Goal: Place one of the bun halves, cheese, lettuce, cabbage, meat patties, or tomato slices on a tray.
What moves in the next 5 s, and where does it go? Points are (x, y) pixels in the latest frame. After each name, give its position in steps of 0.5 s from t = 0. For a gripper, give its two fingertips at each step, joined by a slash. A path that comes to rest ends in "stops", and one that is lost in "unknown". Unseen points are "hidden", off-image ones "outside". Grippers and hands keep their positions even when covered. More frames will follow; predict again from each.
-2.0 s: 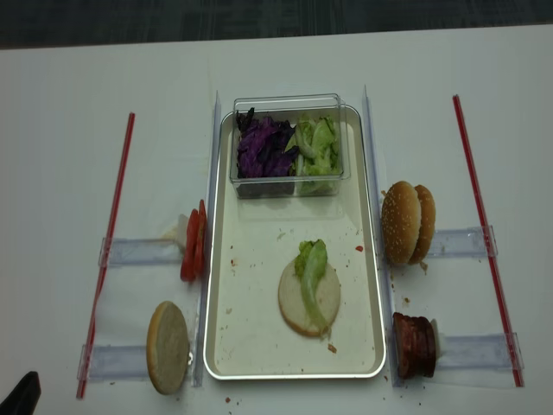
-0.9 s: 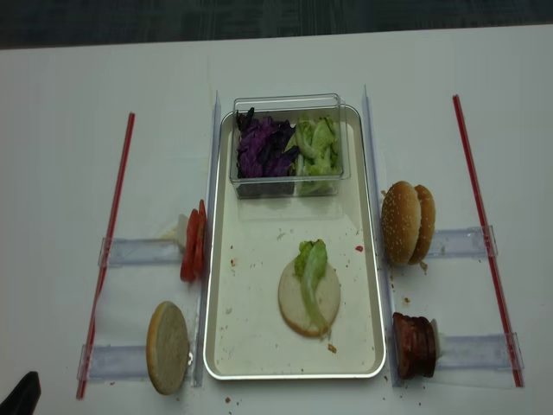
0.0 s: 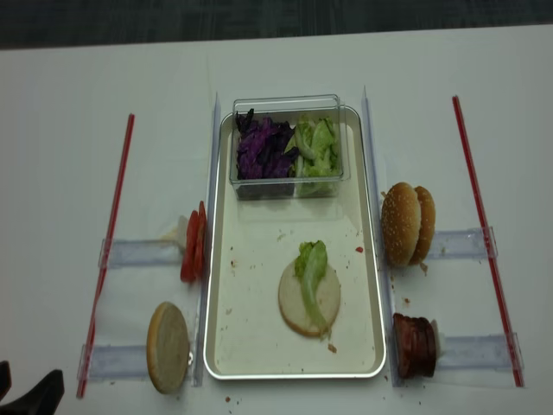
black robot gripper: (4, 362)/(57, 371) (3, 335)/(46, 340) (1, 307)/(35, 310) (23, 255)/(66, 255) (47, 212)/(92, 213) (68, 190)/(111, 189) (72, 195)/(115, 193) (119, 201)/(162, 203) (151, 217)/(194, 219) (176, 228)/(217, 230) (188, 238)/(227, 241)

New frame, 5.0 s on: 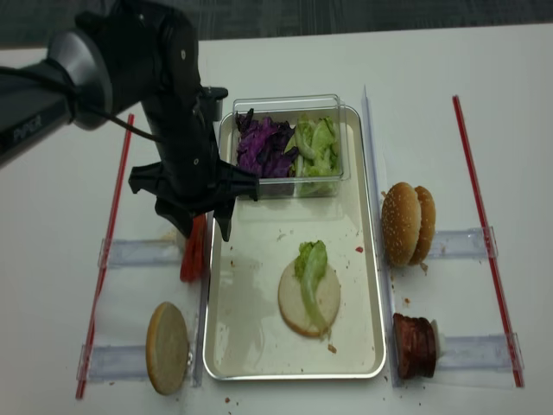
red tomato slice: (200, 239) (200, 239) (200, 239) (200, 239) (198, 240) (197, 240) (197, 240) (197, 225) (197, 198) (201, 189) (221, 237)
black robot gripper: (188, 238)/(226, 240) (192, 244)/(230, 247) (192, 245)/(228, 247) (193, 245)/(209, 245) (194, 245)/(202, 245) (194, 245)/(200, 245) (194, 245)/(200, 245) (194, 229)/(200, 229) (192, 200)/(197, 200) (195, 192)/(201, 191) (215, 244)/(221, 242)

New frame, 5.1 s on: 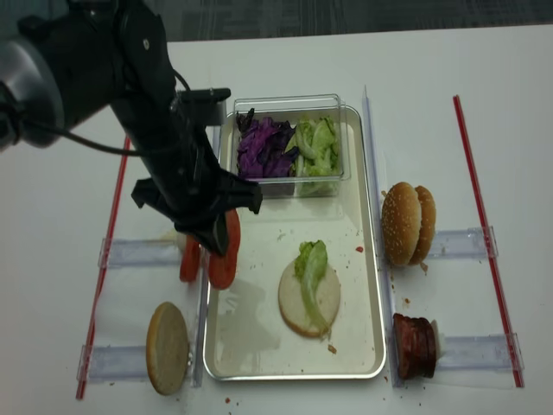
red tomato slice: (225, 247) (274, 266) (312, 281) (316, 286) (314, 282) (313, 278) (312, 278) (312, 278) (310, 283) (309, 285) (306, 286)
black robot gripper: (219, 255)/(226, 252) (270, 276)/(275, 269) (309, 292)/(314, 282) (314, 295)/(319, 284) (313, 290)/(317, 280) (312, 287)/(315, 277) (311, 287)/(315, 277) (310, 287)/(315, 277) (305, 289)/(312, 280) (295, 287)/(311, 278) (284, 282)/(303, 275)

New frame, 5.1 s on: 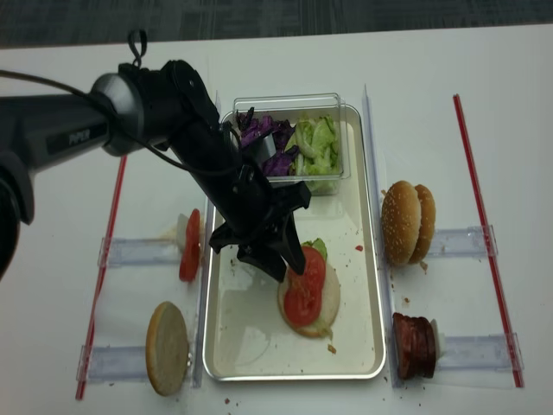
black robot gripper: (282, 281)/(302, 274) (258, 242)/(280, 237) (228, 204)/(251, 201) (164, 167)/(188, 165) (71, 131)/(97, 128) (46, 137)/(74, 134) (55, 140)/(81, 137) (42, 126)/(68, 122) (20, 145)/(48, 141) (4, 208)/(29, 203) (0, 266)/(23, 261)

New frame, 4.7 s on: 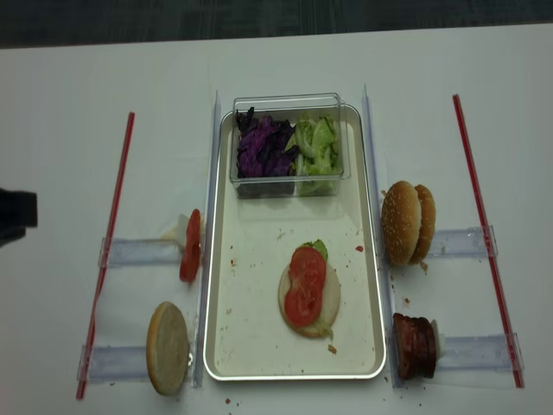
black robot gripper: (0, 241)/(21, 235) (0, 285)/(26, 282) (0, 323)/(28, 322) (0, 342)/(18, 344) (0, 358)/(11, 361) (0, 364)/(11, 367) (0, 368)/(10, 371) (0, 366)/(7, 370) stops

